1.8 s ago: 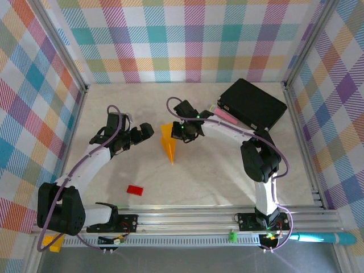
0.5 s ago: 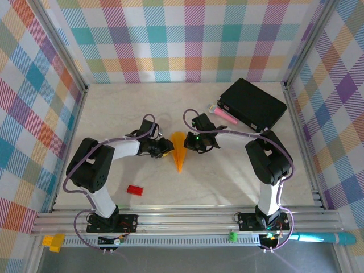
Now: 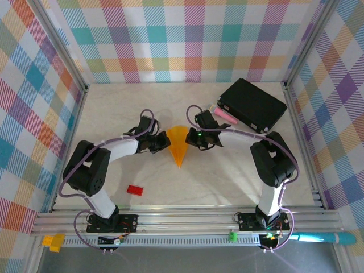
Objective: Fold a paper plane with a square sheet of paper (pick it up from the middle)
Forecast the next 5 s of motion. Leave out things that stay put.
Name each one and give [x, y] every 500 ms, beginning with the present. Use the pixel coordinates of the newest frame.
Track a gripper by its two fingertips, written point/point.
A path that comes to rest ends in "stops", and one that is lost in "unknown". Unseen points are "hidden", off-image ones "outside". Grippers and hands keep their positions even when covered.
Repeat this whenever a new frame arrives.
orange paper plane: [178, 143] [178, 140] [178, 143] [177, 146] [177, 148] [177, 149] [177, 149] [179, 149] [180, 149] [181, 149] [184, 134]
robot's left gripper: [169, 144]/[169, 144] [165, 143]/[165, 143] [168, 146]/[168, 146] [168, 146]/[168, 146] [169, 146]/[169, 146] [169, 147]/[169, 146] [167, 146]/[169, 144] [151, 141]/[159, 136] [139, 142]/[153, 133] [137, 142]/[152, 133] [134, 143]/[149, 133]
robot's right gripper: [187, 141]/[187, 141] [190, 139]/[190, 139] [188, 142]/[193, 144] [179, 146]/[187, 147] [173, 154]/[182, 155] [171, 155]/[181, 156] [176, 156]/[182, 156] [180, 155]/[183, 156] [180, 155]/[184, 155] [181, 156]/[183, 156] [181, 140]/[181, 140]

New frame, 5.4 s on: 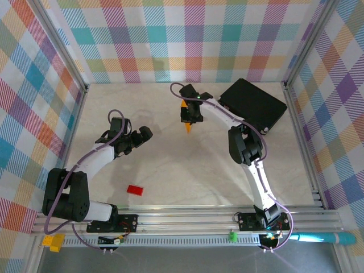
robot's left gripper: [134, 145]/[149, 135] [136, 146]/[151, 136] [137, 146]/[151, 136] [138, 146]/[152, 136] [138, 146]/[152, 136] [134, 127]/[149, 117] [108, 122]/[125, 112] [102, 141]/[121, 134] [114, 138]/[133, 136] [117, 133]/[135, 132] [116, 133]/[135, 132]
robot's right gripper: [187, 121]/[188, 121] [188, 125]/[191, 125] [187, 127]/[192, 127] [186, 127]/[194, 126] [185, 123]/[193, 123] [183, 116]/[194, 116] [218, 109]/[239, 111] [256, 130]/[276, 136] [242, 129]/[262, 131] [238, 131]/[257, 131] [239, 131]/[257, 131]

